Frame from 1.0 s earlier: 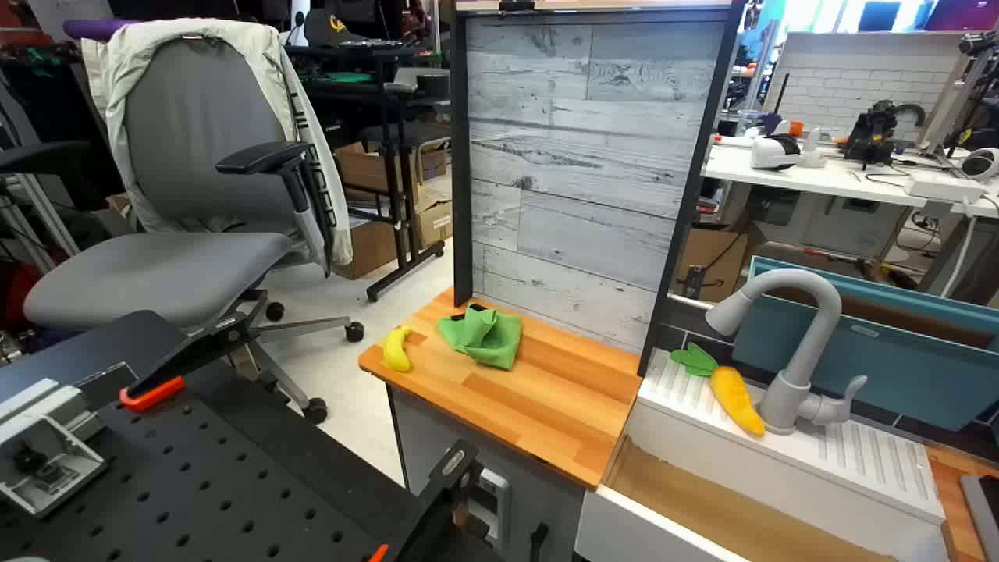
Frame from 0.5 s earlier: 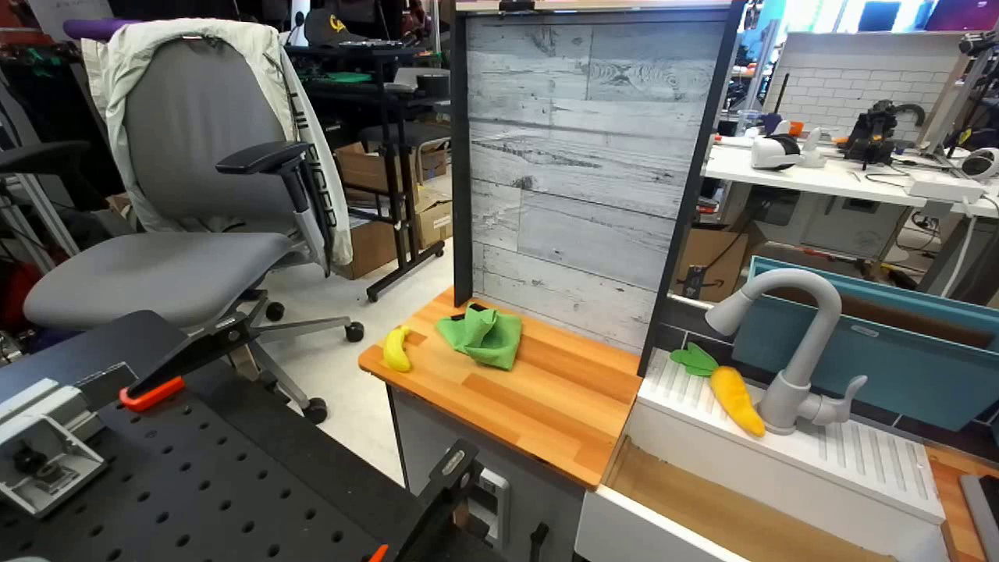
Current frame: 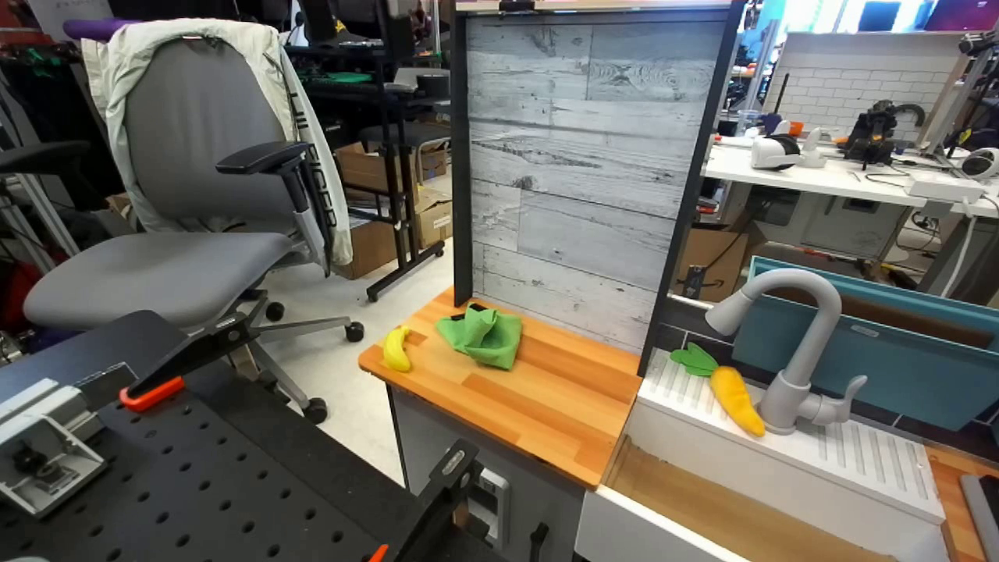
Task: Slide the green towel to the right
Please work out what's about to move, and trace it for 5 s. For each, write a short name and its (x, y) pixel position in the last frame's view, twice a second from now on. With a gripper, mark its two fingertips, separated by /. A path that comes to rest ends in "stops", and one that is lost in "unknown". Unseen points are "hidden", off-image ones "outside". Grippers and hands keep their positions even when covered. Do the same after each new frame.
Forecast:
green towel: (482, 336) (482, 336) (482, 336) (482, 336) (482, 337) (485, 338) (493, 342) (524, 354) (558, 372) (567, 378) (571, 379)
gripper: (404, 57)/(330, 41) (462, 186)/(407, 164) (483, 259)/(438, 237) (484, 299)/(443, 277) (492, 326)/(452, 303) (501, 350)/(463, 327) (513, 363)/(476, 339) (545, 379)/(508, 350) (581, 403)/(544, 366) (587, 407)/(550, 368) (592, 397)/(553, 357)

